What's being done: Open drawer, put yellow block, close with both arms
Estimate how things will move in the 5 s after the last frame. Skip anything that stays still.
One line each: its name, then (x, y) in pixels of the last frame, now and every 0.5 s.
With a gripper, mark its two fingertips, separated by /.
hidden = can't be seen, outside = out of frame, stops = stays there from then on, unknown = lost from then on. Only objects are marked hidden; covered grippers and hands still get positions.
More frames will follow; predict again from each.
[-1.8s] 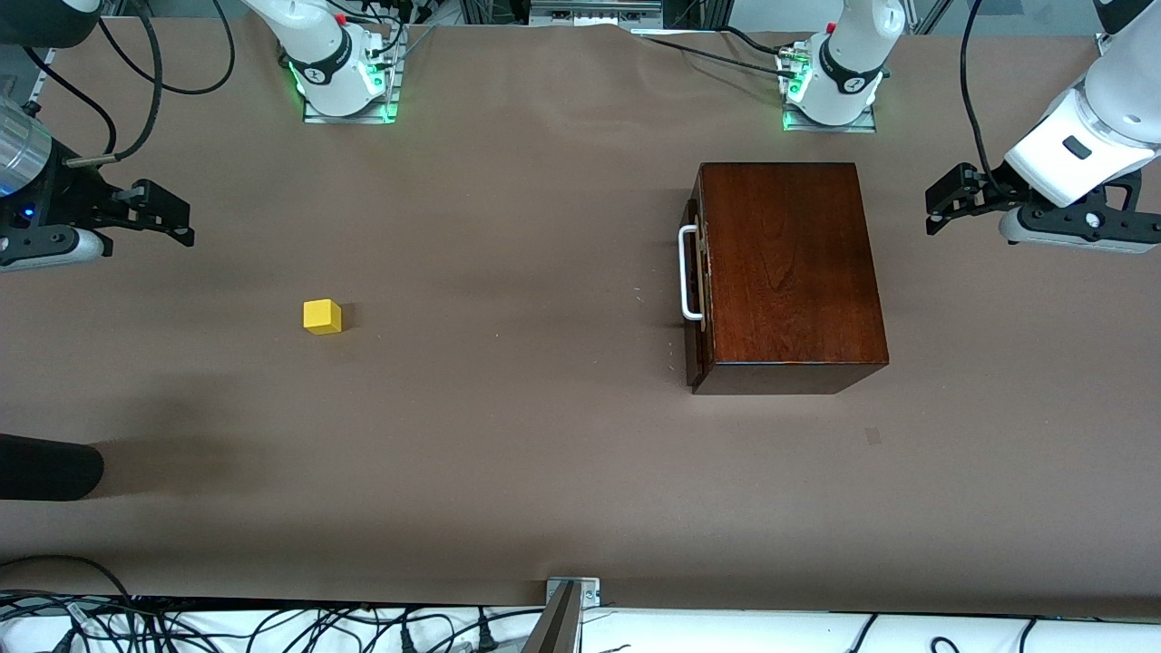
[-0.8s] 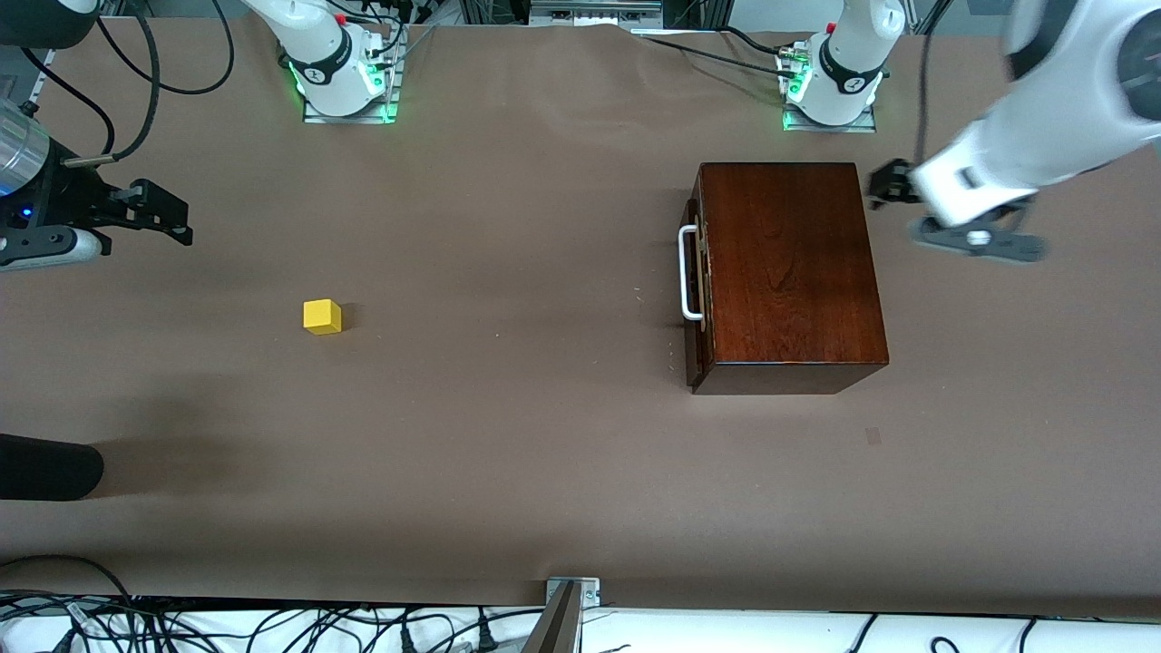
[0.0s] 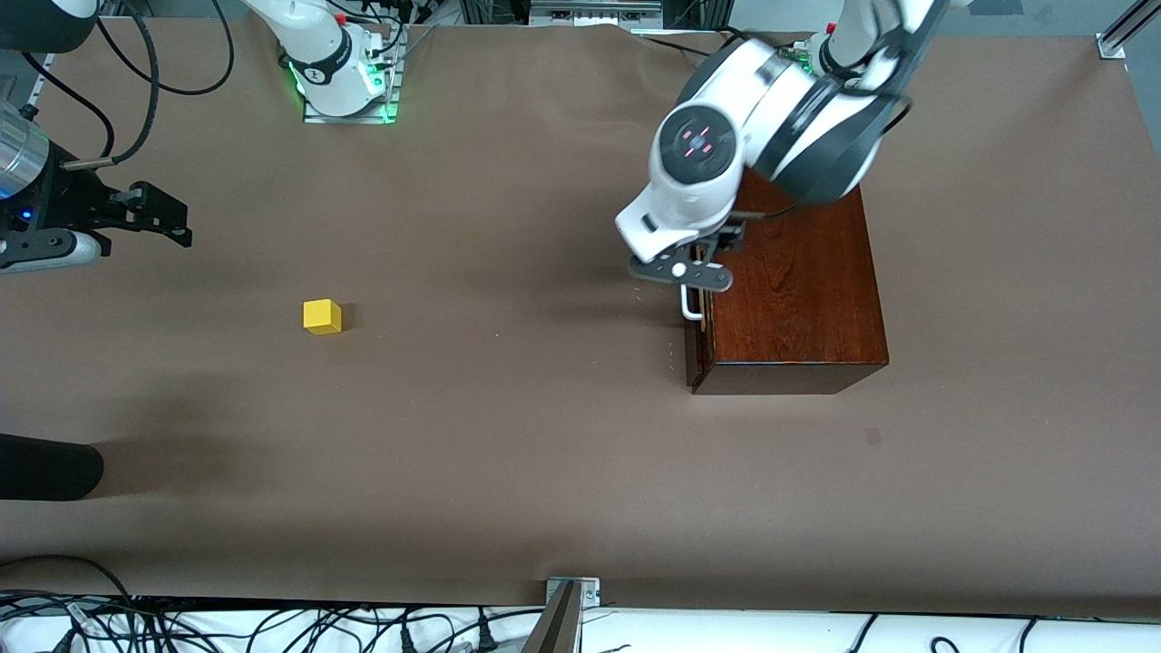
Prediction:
wooden drawer with white handle: (760, 276) (760, 276) (760, 276) (752, 276) (729, 276) (706, 276) (689, 276) stops
robot's left gripper: (659, 232)/(717, 242) (640, 256)/(692, 258) (637, 263)/(687, 264) (627, 264)/(677, 263) (599, 264)/(649, 264) (575, 263)/(624, 262) (568, 251)/(622, 253) (757, 263)/(830, 264) (889, 267)/(967, 268) (947, 244)/(1021, 246) (936, 230)/(1008, 233)
robot's right gripper: (112, 249)/(186, 241) (111, 250)/(185, 242) (111, 250)/(185, 242) (112, 250)/(186, 242) (114, 250)/(188, 242) (115, 250)/(189, 241) (115, 250)/(189, 241) (113, 250)/(188, 242) (134, 265)/(205, 256) (207, 320)/(267, 311) (271, 341)/(321, 335)

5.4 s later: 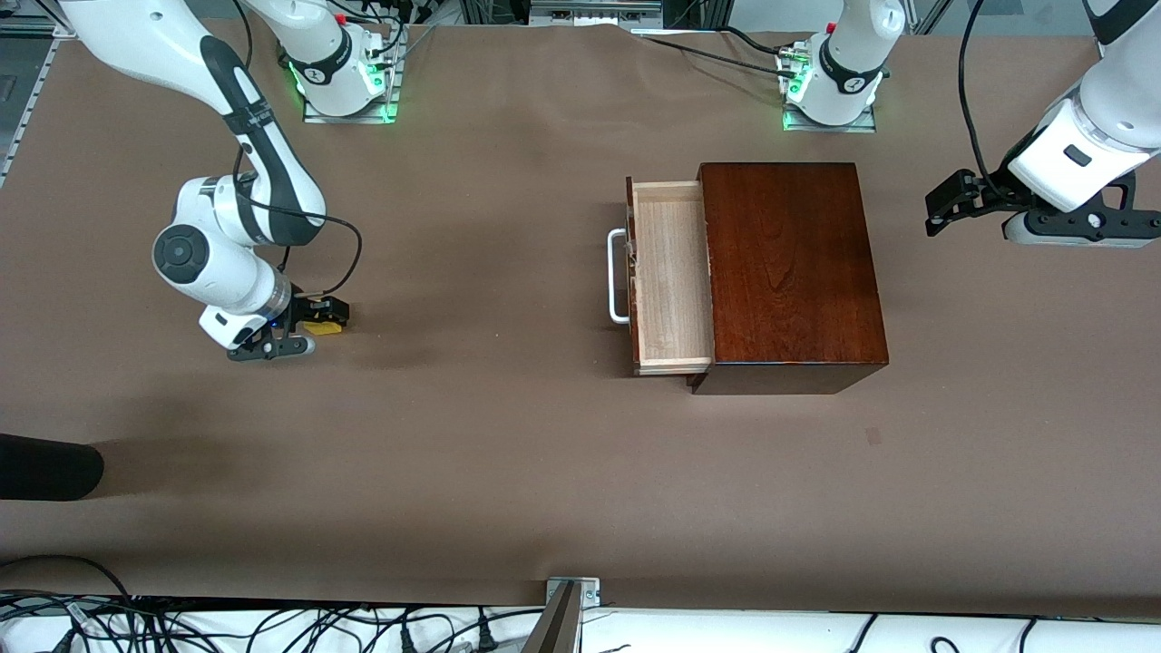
yellow block: (323, 316) (326, 317) (334, 317) (365, 314) hidden hidden (664, 181) (662, 204) (661, 226) (658, 239) (657, 243)
robot's right gripper: (293, 328)/(340, 322) (306, 315)/(343, 311) (311, 320)/(338, 317) (342, 315)/(373, 304) (501, 277)/(526, 255) (609, 218)/(623, 192) (662, 191)/(667, 167) (663, 213)/(663, 189) (658, 238)/(656, 214) (654, 251)/(651, 227) (652, 254)/(649, 231)

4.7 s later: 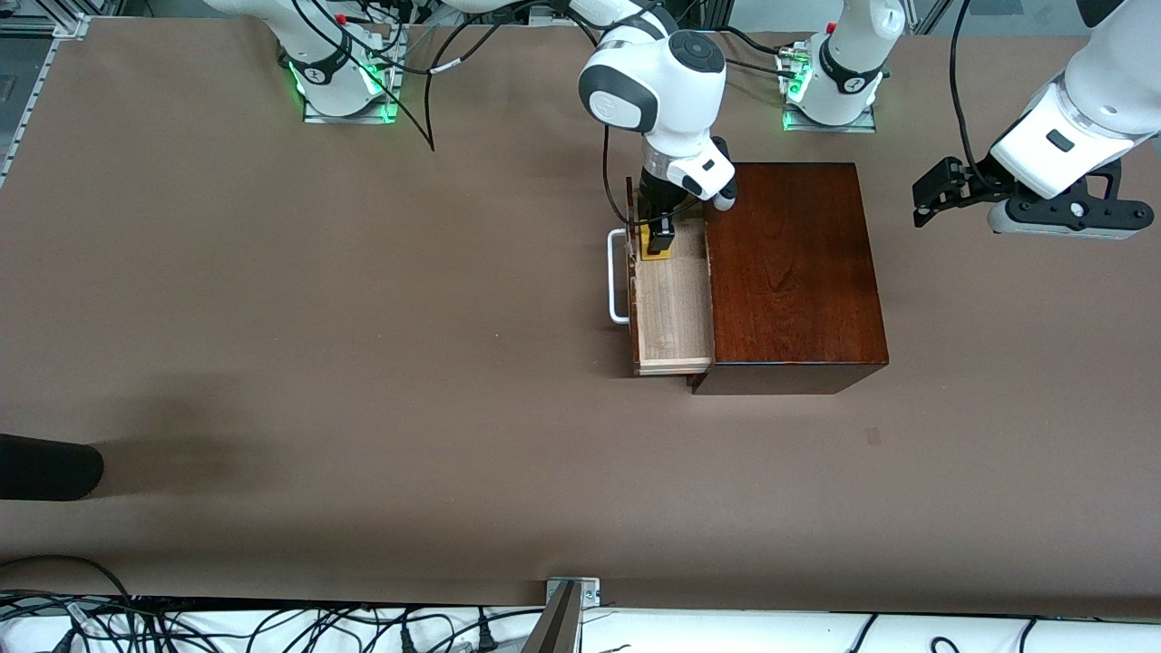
wooden drawer with white handle: (689, 276) (689, 276) (689, 276) (689, 276) (689, 276) (689, 276) (689, 276) (689, 276) (700, 276) (743, 276) (760, 276)
robot's left gripper: (921, 216)/(995, 222) (922, 216)/(995, 222) (913, 223)/(986, 230) (908, 217)/(981, 225) (810, 188)/(868, 224) (671, 174)/(710, 223) (603, 199)/(617, 255) (583, 226)/(576, 275) (610, 240)/(602, 287) (667, 244)/(666, 294) (680, 249)/(680, 300)
robot's right gripper: (653, 252)/(650, 229) (652, 256)/(649, 232) (655, 263)/(651, 223) (652, 234)/(655, 189) (528, 306)/(560, 250) (376, 317)/(435, 259) (191, 260)/(273, 212) (105, 224)/(181, 199) (112, 224)/(185, 210) (140, 228)/(216, 217) (139, 228)/(214, 219)

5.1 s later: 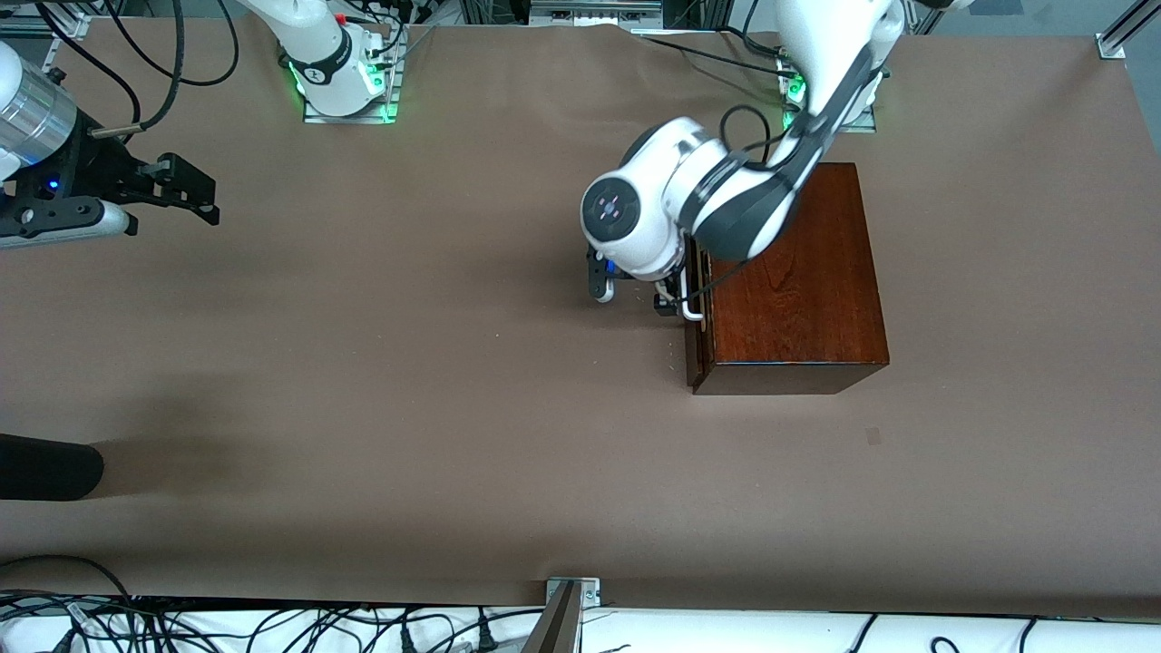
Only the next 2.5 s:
robot's left gripper: (677, 249)/(678, 301) (764, 234)/(773, 297) (902, 244)/(947, 303) (951, 205)/(1022, 240) (969, 227)/(1042, 254) (974, 244)/(1048, 250)

